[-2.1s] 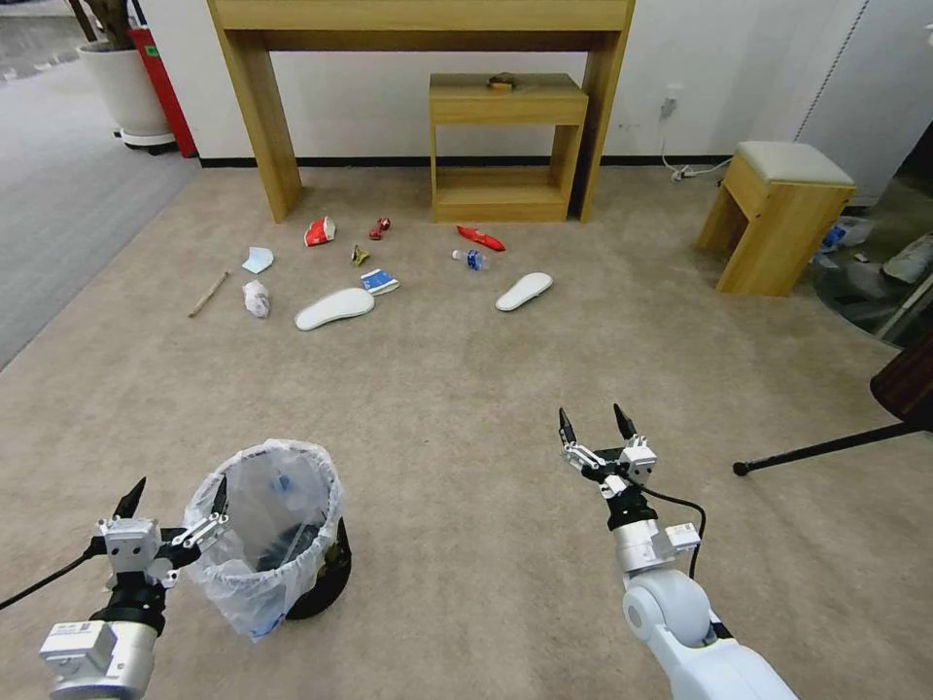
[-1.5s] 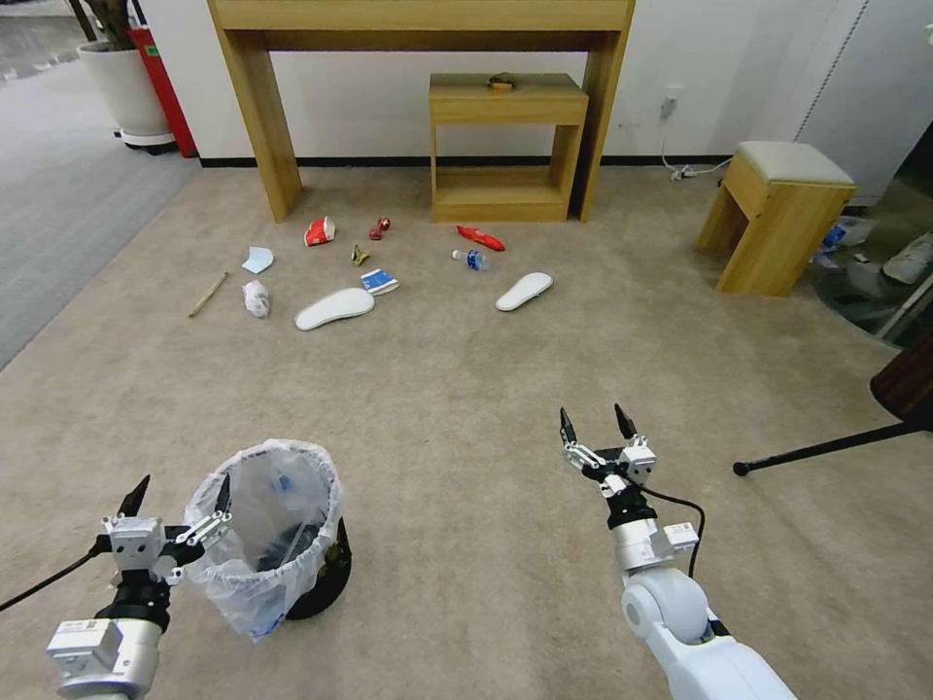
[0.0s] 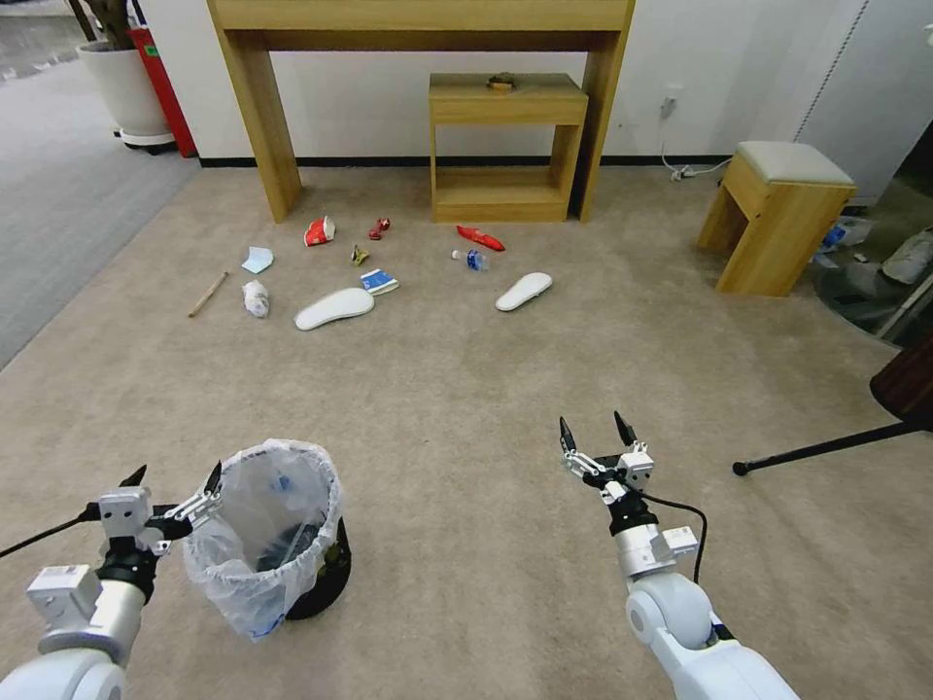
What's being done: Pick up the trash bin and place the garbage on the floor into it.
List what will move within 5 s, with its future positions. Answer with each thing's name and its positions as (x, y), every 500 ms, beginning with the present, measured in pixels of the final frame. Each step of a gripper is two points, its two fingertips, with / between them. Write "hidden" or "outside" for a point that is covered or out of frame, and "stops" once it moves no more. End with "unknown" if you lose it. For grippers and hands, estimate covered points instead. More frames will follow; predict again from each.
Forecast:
trash bin with white liner: (270, 535) (270, 535) (270, 535) (270, 535) (271, 536) (274, 538) (277, 540) (278, 543) (270, 537) (249, 525) (234, 515)
robot's left gripper: (146, 474)/(223, 471) (147, 486)/(222, 481) (143, 540)/(217, 524) (162, 524)/(232, 513) (187, 520)/(251, 512) (198, 523)/(255, 517) (213, 524)/(236, 522) (213, 531)/(219, 531) (204, 514)/(205, 514) (177, 499)/(178, 499) (172, 495)/(172, 495)

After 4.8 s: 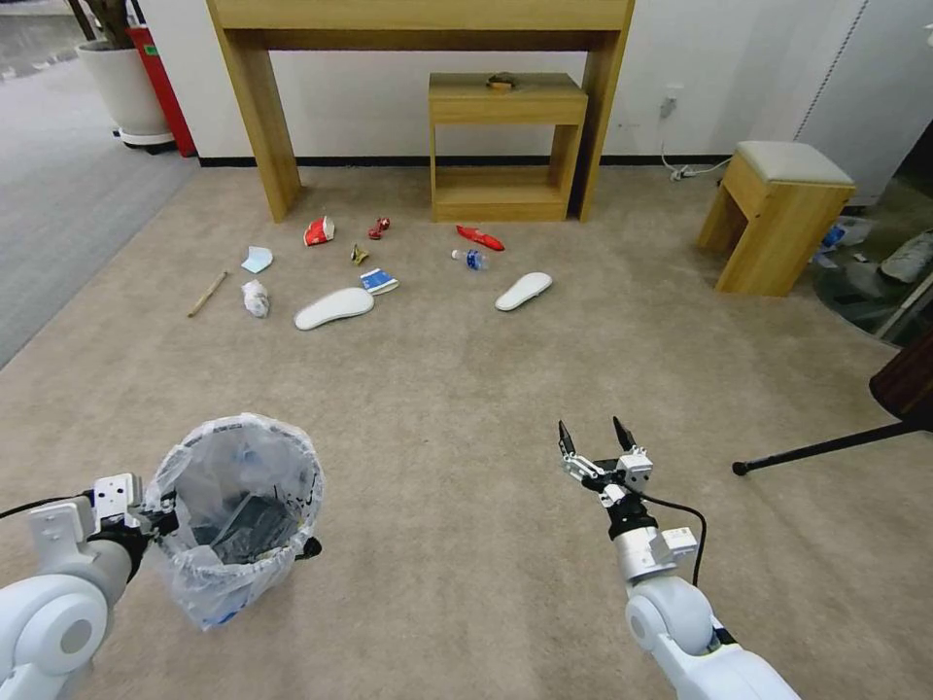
trash bin with white liner: (236, 518) (232, 510) (226, 516) (227, 518) (224, 522) (220, 519) (219, 521) (218, 523) stops
white slipper: (334, 308) (334, 308) (334, 308) (337, 308) (364, 308) (382, 308) (429, 308) (461, 309) (468, 312) (472, 319) (473, 334)
crumpled white plastic bag: (257, 299) (257, 299) (257, 299) (258, 299) (286, 299) (303, 299) (350, 298) (380, 299) (387, 303) (390, 309) (388, 324)
robot's left gripper: (174, 496)/(174, 496) (167, 495)/(167, 495) (161, 502)/(162, 502) (162, 503)/(163, 503) (159, 508)/(159, 508) (156, 506)/(156, 506) (153, 506)/(154, 506) (152, 508)/(152, 508) stops
robot's right gripper: (614, 421)/(561, 426) (637, 424)/(580, 430) stops

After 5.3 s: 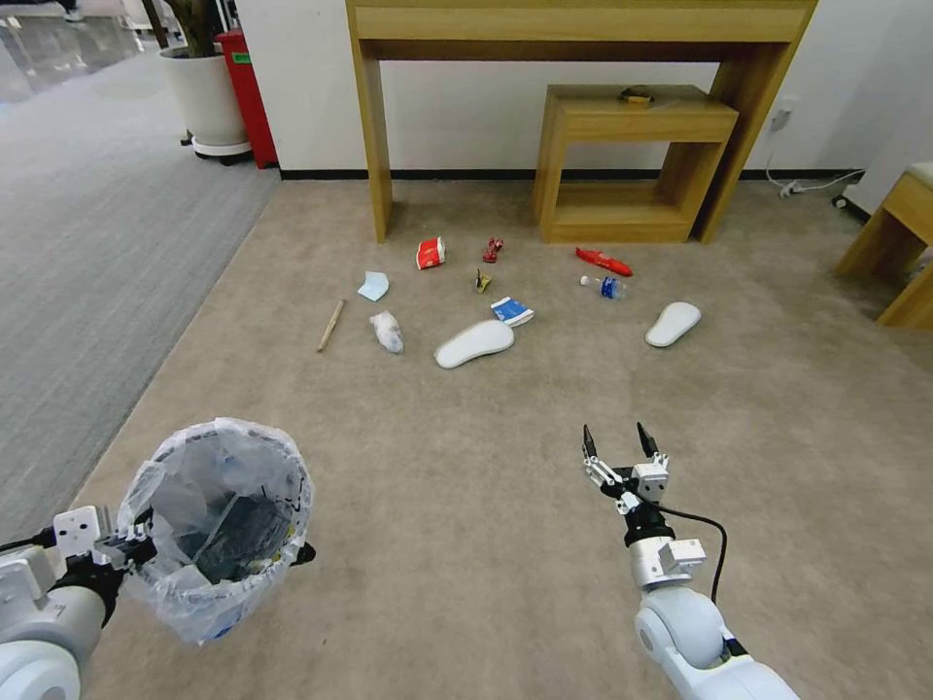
white slipper: (474, 343) (475, 370) (477, 398) (480, 433) (482, 467) (483, 478) stops
crumpled white plastic bag: (386, 332) (383, 358) (379, 384) (374, 416) (371, 449) (369, 459) stops
robot's right gripper: (638, 427)/(586, 430) (639, 427)/(586, 430) (638, 427)/(585, 430) (636, 428)/(584, 430) (634, 429)/(582, 431) (636, 430)/(586, 427) (640, 486)/(592, 471) (599, 515)/(558, 498) (540, 513)/(505, 493) (523, 521)/(490, 501) (517, 512)/(484, 494)

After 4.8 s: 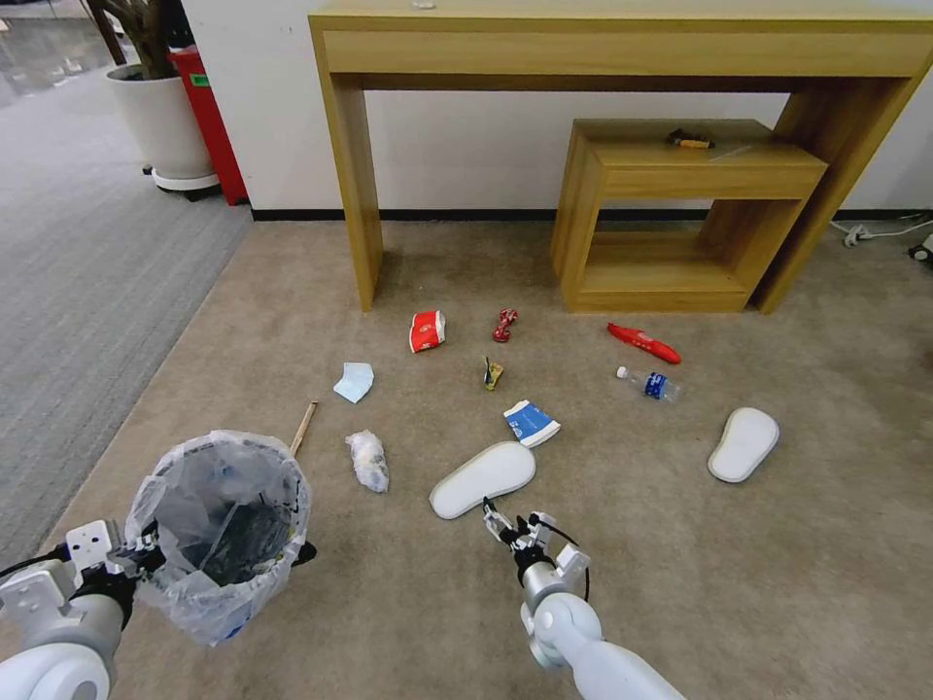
trash bin with white liner: (219, 535) (219, 533) (221, 531) (224, 530) (228, 528) (231, 527) (235, 527) (238, 528) (240, 535) (241, 541) (245, 545)
white slipper: (483, 480) (483, 480) (483, 480) (483, 480) (483, 479) (483, 476) (484, 473) (484, 471) (483, 470) (482, 470) (477, 438)
robot's left gripper: (155, 527)/(156, 527) (156, 524)/(156, 524) (155, 523)/(156, 523) (158, 522)/(158, 522) (163, 521)/(163, 521) (165, 522)/(165, 522) (166, 521)/(166, 521) (171, 517)/(171, 517) (176, 517)/(176, 517) (172, 529)/(172, 529) (179, 532)/(180, 532)
robot's right gripper: (520, 520)/(487, 501) (511, 503)/(479, 484) (501, 495)/(471, 473) (503, 497)/(475, 474) (500, 505)/(473, 480) (490, 506)/(464, 481) (499, 490)/(474, 464) (496, 478)/(479, 461) (489, 479)/(487, 477) (482, 478)/(482, 478) (489, 448)/(489, 448)

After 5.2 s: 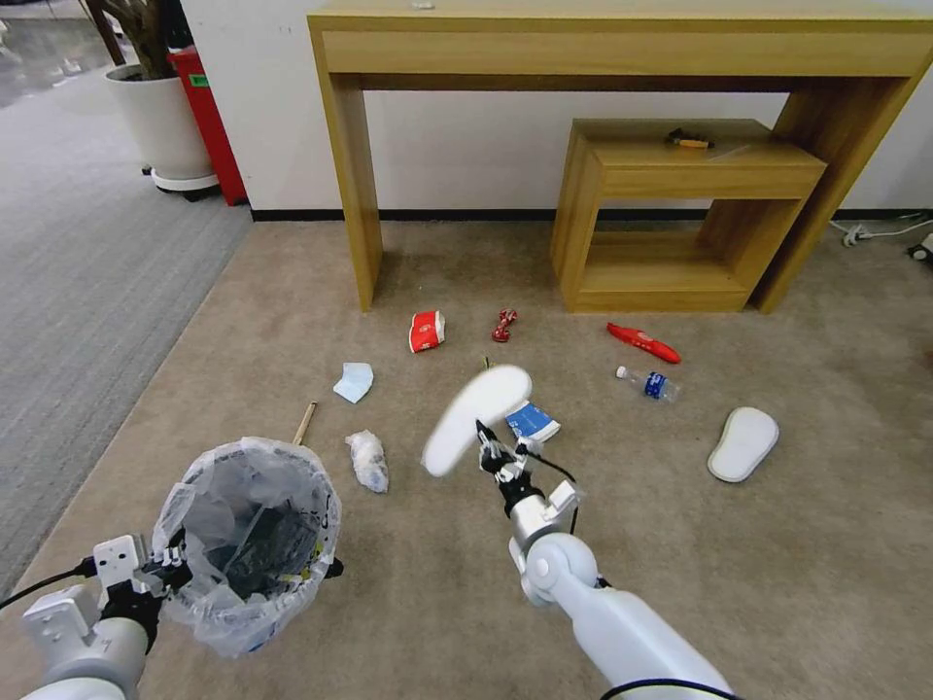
white slipper: (474, 417) (440, 369) (389, 409) (337, 450) (286, 490) (268, 520) (254, 562) (250, 573) (250, 567) stops
crumpled white plastic bag: (369, 461) (369, 461) (369, 461) (369, 461) (369, 461) (369, 461) (369, 461) (372, 460) (378, 460) (383, 459) (415, 459)
robot's left gripper: (182, 534)/(183, 534) (186, 541)/(186, 540) (193, 543)/(194, 543) (199, 538)/(199, 538) (197, 539)/(198, 539) (204, 535)/(204, 535) (201, 540)/(201, 540) (195, 536)/(196, 536) (200, 522)/(200, 522) stops
robot's right gripper: (481, 428)/(481, 428) (442, 375)/(442, 375) (375, 393)/(374, 393) (314, 450)/(314, 450) (298, 484)/(298, 484) (301, 498)/(287, 508) (317, 480)/(274, 508) (487, 379)/(441, 387) (580, 406)/(535, 409) (572, 412)/(527, 416) (569, 415)/(524, 419)

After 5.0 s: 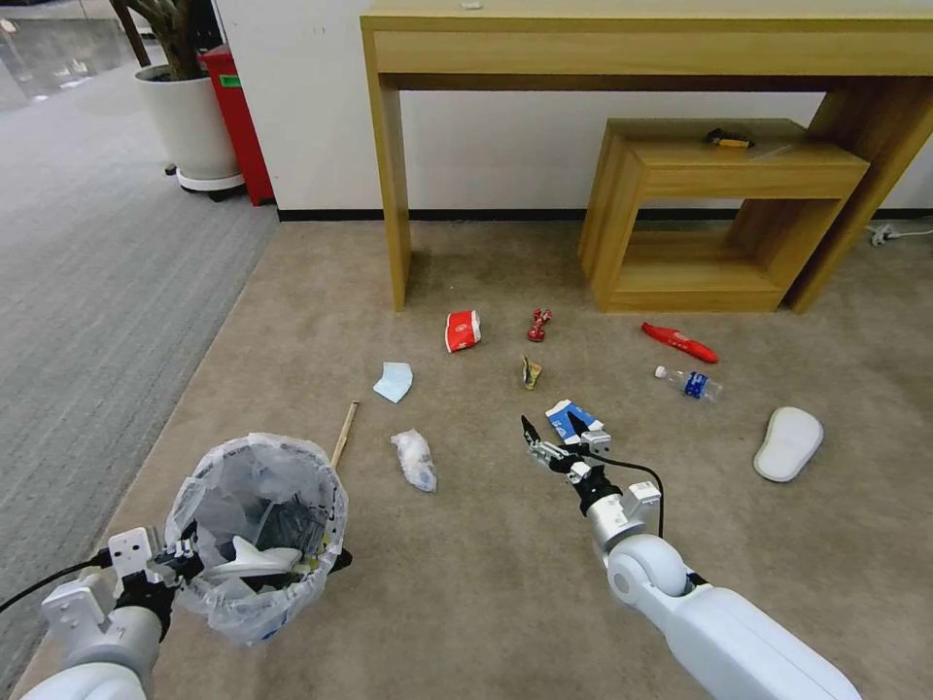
white slipper: (251, 563) (251, 565) (254, 569) (257, 569) (259, 570) (262, 570) (262, 566) (264, 562) (267, 558) stops
crumpled white plastic bag: (415, 459) (441, 459) (448, 459) (447, 480) (447, 501) (446, 522) stops
robot's left gripper: (195, 527)/(195, 527) (194, 531)/(195, 531) (197, 534)/(198, 534) (198, 536)/(199, 536) (200, 536)/(201, 536) (209, 536)/(209, 536) (208, 535)/(208, 535) (207, 530)/(207, 530) stops
robot's right gripper: (569, 415)/(524, 419) (565, 419)/(519, 427) (562, 419)/(516, 430) (561, 420)/(514, 432) (553, 443)/(508, 450) (526, 502)/(483, 510) (492, 510)/(450, 519) (465, 513)/(423, 521) (469, 514)/(427, 522) (459, 511)/(432, 517) (449, 511)/(444, 512)

